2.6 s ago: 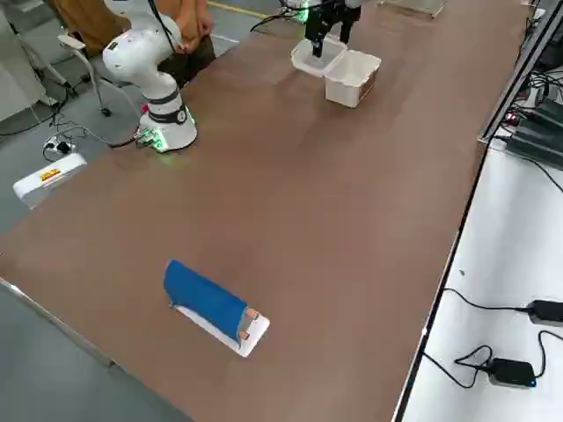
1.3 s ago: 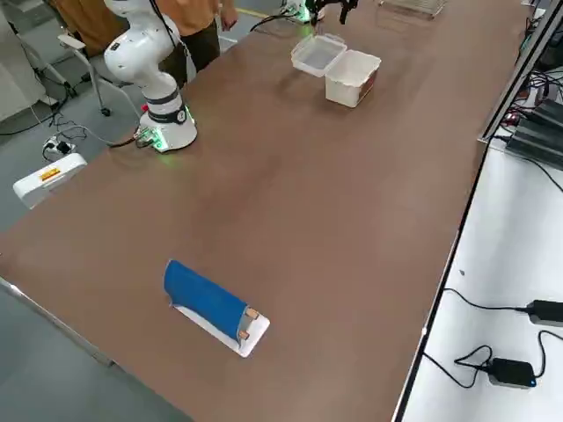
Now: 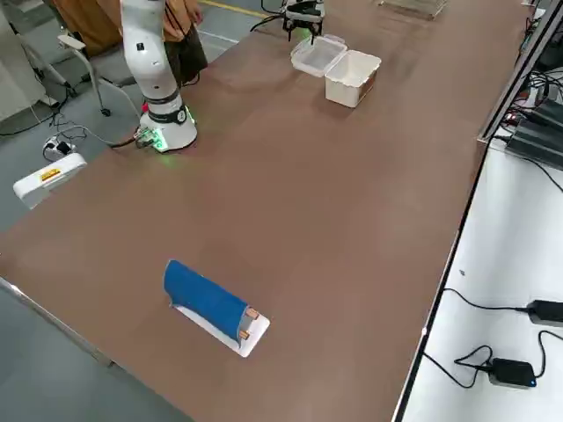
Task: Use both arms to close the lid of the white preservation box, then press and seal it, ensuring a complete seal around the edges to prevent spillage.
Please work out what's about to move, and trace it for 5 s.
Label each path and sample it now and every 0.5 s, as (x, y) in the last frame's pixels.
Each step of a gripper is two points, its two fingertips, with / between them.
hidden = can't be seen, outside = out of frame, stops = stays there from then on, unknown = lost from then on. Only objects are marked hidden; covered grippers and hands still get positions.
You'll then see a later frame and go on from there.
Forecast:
translucent white box lid: (318, 55) (318, 55) (319, 54) (319, 54) (319, 54) (320, 50) (322, 46) (325, 43) (331, 41) (336, 41) (339, 43)
left gripper: (289, 40)/(312, 44) (293, 44)/(311, 47) (297, 46)/(309, 48) (300, 46)/(308, 47) (303, 45)/(306, 46) (307, 37)/(309, 38) (311, 28)/(313, 29) (318, 21)/(321, 22) (329, 19)/(332, 20) (340, 20)/(344, 21) (347, 25)/(351, 25)

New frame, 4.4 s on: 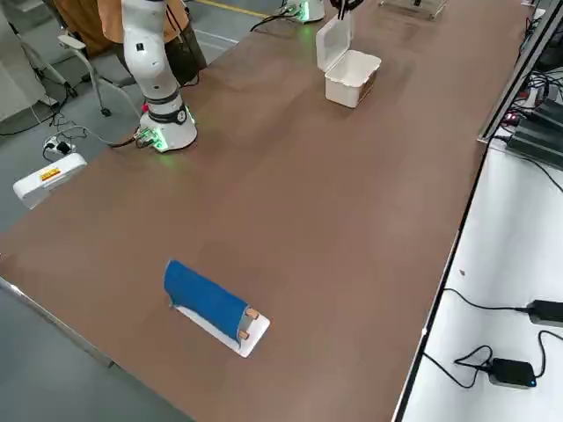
translucent white box lid: (335, 40) (338, 42) (341, 44) (347, 51) (355, 59) (355, 62) stops
left gripper: (339, 19)/(342, 20) (346, 24)/(350, 25) (353, 28)/(357, 29) (357, 30)/(365, 32) (359, 34)/(370, 36) (359, 52)/(362, 53) (360, 54)/(362, 55) stops
right gripper: (415, 5)/(418, 5) (414, 9)/(417, 9) (414, 12)/(416, 13) (413, 14)/(415, 15) (409, 17)/(411, 18) (393, 29)/(396, 30) (386, 35)/(388, 36) (378, 40)/(381, 41) (372, 45)/(375, 46) stops

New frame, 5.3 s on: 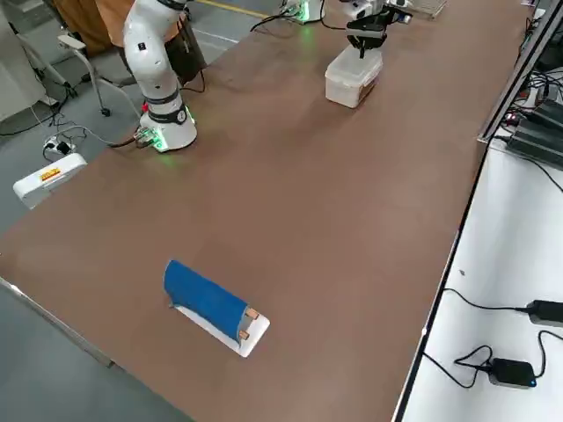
left gripper: (361, 57)/(363, 58) (361, 58)/(363, 58) (361, 58)/(363, 58) (362, 59)/(364, 59) (358, 64)/(360, 64) (348, 75)/(350, 76) (337, 87)/(340, 88) (329, 93)/(332, 94) (329, 89)/(331, 90) (331, 86)/(334, 87) (333, 85)/(335, 86)
right gripper: (370, 47)/(373, 47) (370, 47)/(373, 47) (372, 45)/(374, 46) (375, 42)/(378, 43) (379, 36)/(382, 37) (385, 26)/(387, 27) (390, 17)/(393, 17) (384, 17)/(387, 17) (367, 32)/(370, 33) (362, 43)/(364, 44) (360, 46)/(362, 47)

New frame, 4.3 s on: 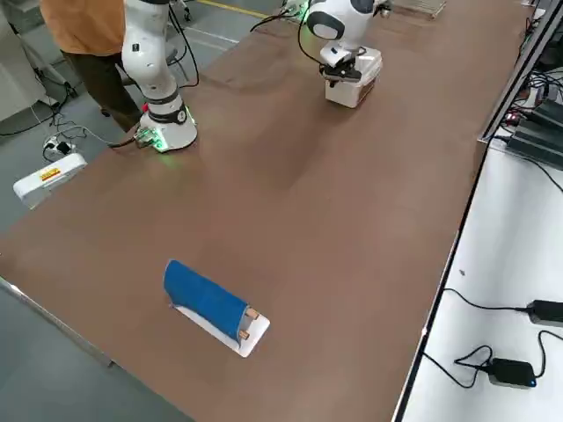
left gripper: (331, 86)/(333, 87) (332, 85)/(334, 86) (333, 84)/(335, 85) (333, 84)/(336, 85) (333, 84)/(336, 85) (334, 85)/(336, 86) (334, 86)/(337, 87) (335, 88)/(338, 88) (337, 87)/(340, 87) (342, 78)/(345, 78) (353, 71)/(356, 71)

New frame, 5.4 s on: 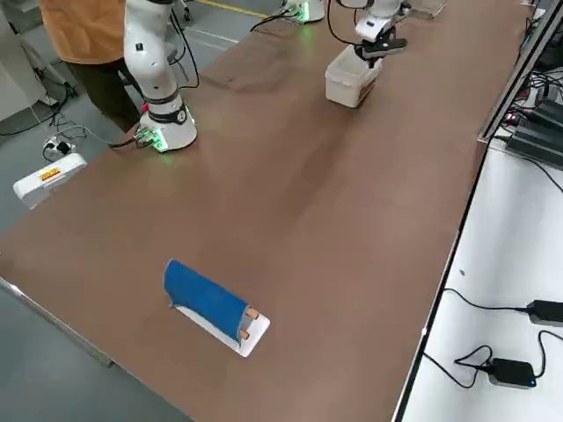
left gripper: (370, 68)/(373, 68) (376, 72)/(379, 73) (382, 76)/(385, 79) (379, 76)/(382, 79) (375, 76)/(378, 78) (373, 76)/(375, 78) (372, 76)/(374, 78) (371, 76)/(374, 78) (373, 73)/(376, 75) (377, 67)/(380, 67) (380, 61)/(384, 59)
right gripper: (374, 40)/(376, 40) (372, 43)/(375, 44) (370, 46)/(373, 47) (370, 48)/(372, 48) (369, 49)/(372, 50) (369, 51)/(371, 52) (369, 51)/(371, 52) (369, 51)/(371, 52) (373, 49)/(376, 50) (384, 45)/(387, 46) (395, 41)/(398, 42)

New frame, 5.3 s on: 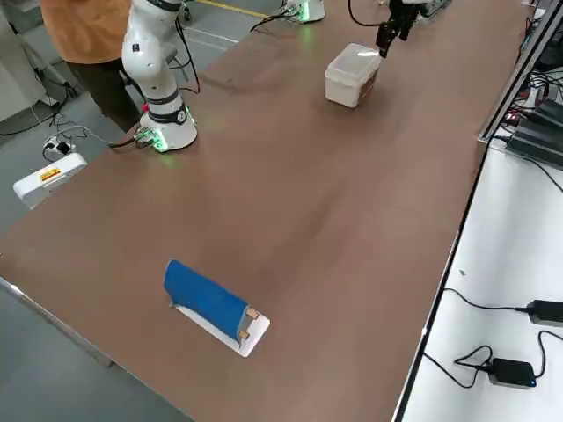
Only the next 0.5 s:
left gripper: (383, 57)/(387, 54) (355, 57)/(374, 42)

